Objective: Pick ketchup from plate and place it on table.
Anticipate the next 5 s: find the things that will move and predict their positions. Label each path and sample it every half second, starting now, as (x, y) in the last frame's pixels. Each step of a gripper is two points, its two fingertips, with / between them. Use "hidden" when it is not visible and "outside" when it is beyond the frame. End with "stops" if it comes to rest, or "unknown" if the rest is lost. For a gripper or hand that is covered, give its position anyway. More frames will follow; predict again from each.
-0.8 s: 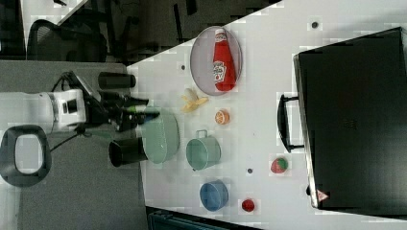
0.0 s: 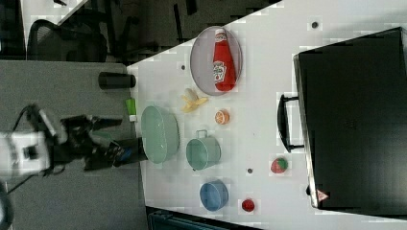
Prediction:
red ketchup bottle: (223, 62) (223, 62) (223, 62) (223, 62) (223, 62) (223, 60) (222, 58) (197, 60) (164, 64) (145, 71) (181, 94)
black robot gripper: (135, 154)/(122, 121) (171, 128)/(161, 109) (206, 102)/(199, 96) (222, 83)/(213, 80) (229, 72)/(217, 68) (231, 69)/(216, 66) (234, 66)/(215, 65) (211, 69)/(189, 68) (181, 74)/(155, 73) (163, 83)/(136, 82) (196, 106)/(171, 103)

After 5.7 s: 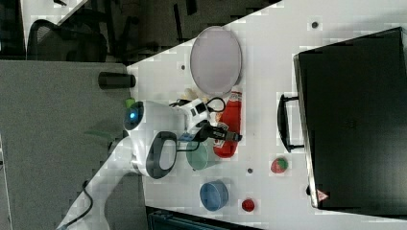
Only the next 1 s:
red ketchup bottle: (230, 125) (237, 124) (244, 123)
black robot gripper: (241, 138)/(219, 132) (240, 134)/(224, 131) (239, 131)/(230, 129)

